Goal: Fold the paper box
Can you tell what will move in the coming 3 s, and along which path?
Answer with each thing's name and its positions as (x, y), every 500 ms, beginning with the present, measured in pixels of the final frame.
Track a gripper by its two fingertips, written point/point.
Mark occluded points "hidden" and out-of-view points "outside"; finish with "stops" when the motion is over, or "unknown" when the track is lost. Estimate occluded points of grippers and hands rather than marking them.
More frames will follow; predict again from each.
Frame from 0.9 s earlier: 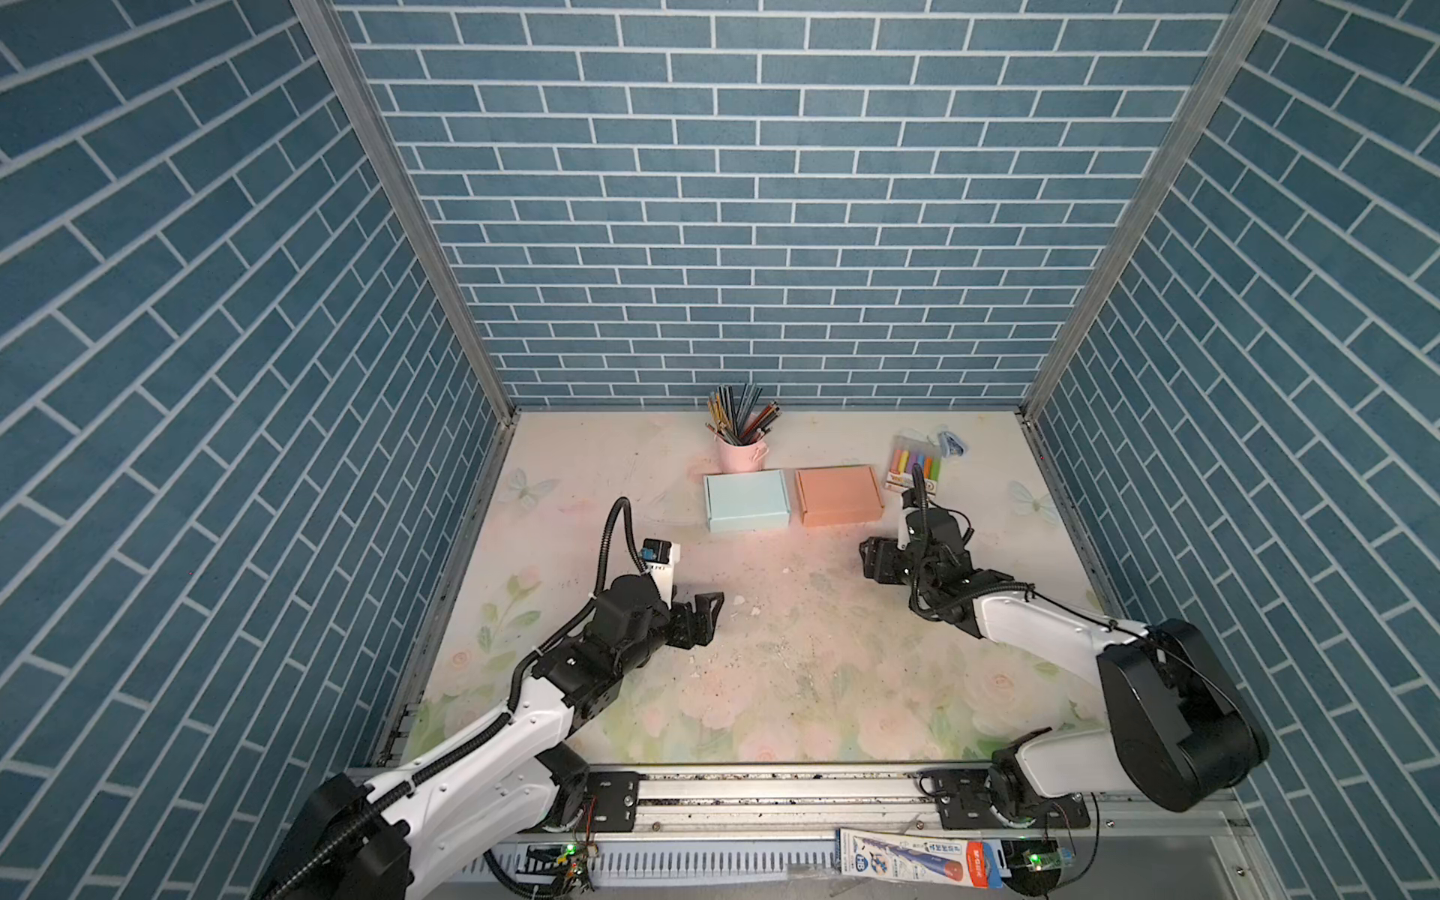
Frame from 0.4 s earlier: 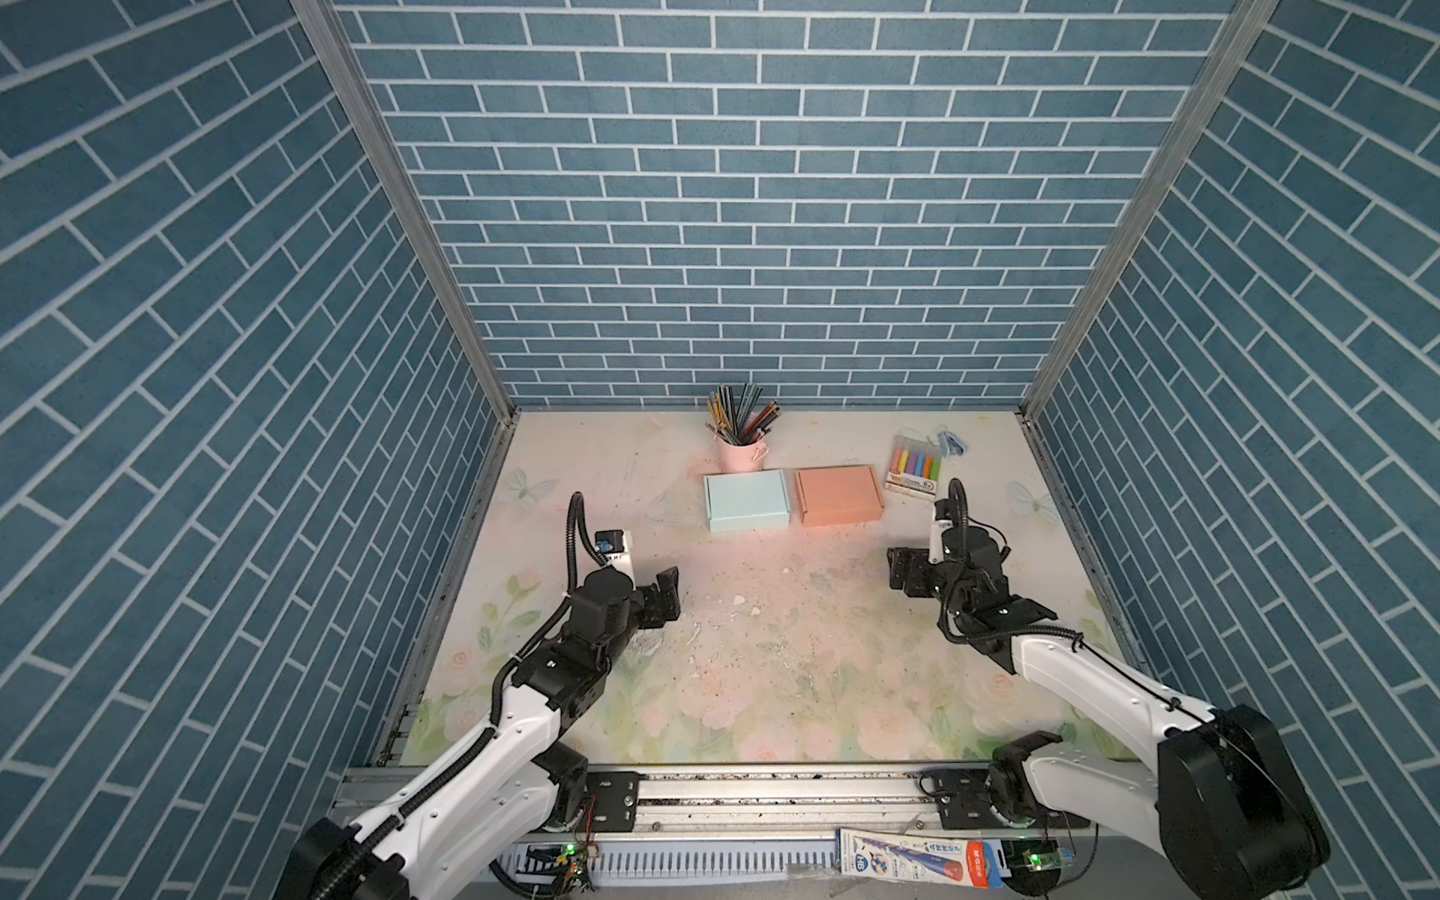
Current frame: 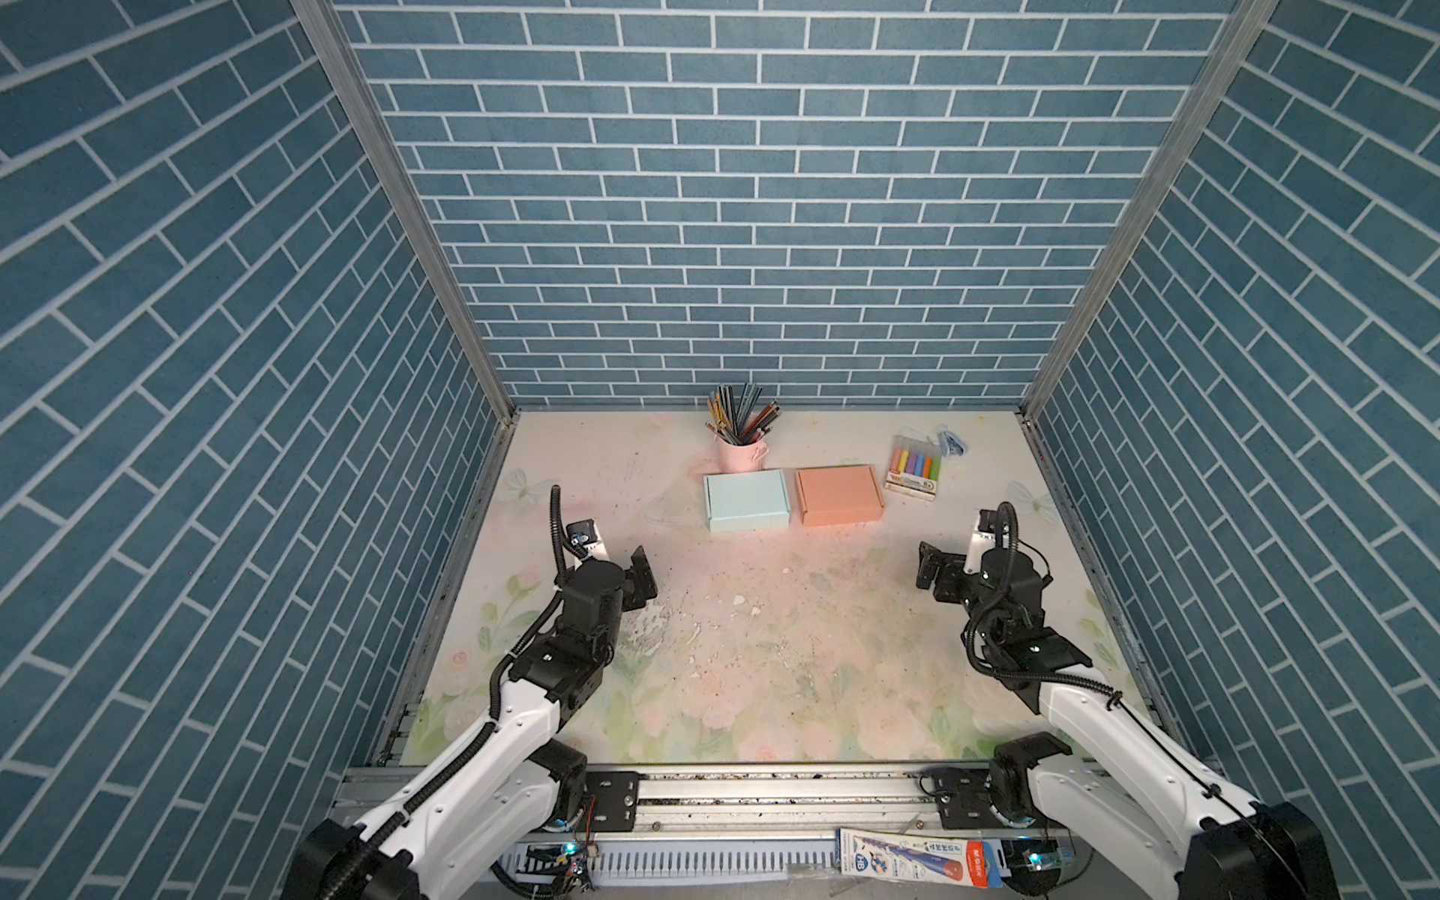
robot's left gripper: (590, 561)/(641, 550) (557, 529)/(613, 516) (536, 531)/(590, 519) (547, 537)/(599, 528) (557, 532)/(607, 525) stops
robot's right gripper: (924, 545)/(979, 552) (961, 536)/(1020, 550) (966, 534)/(1025, 545) stops

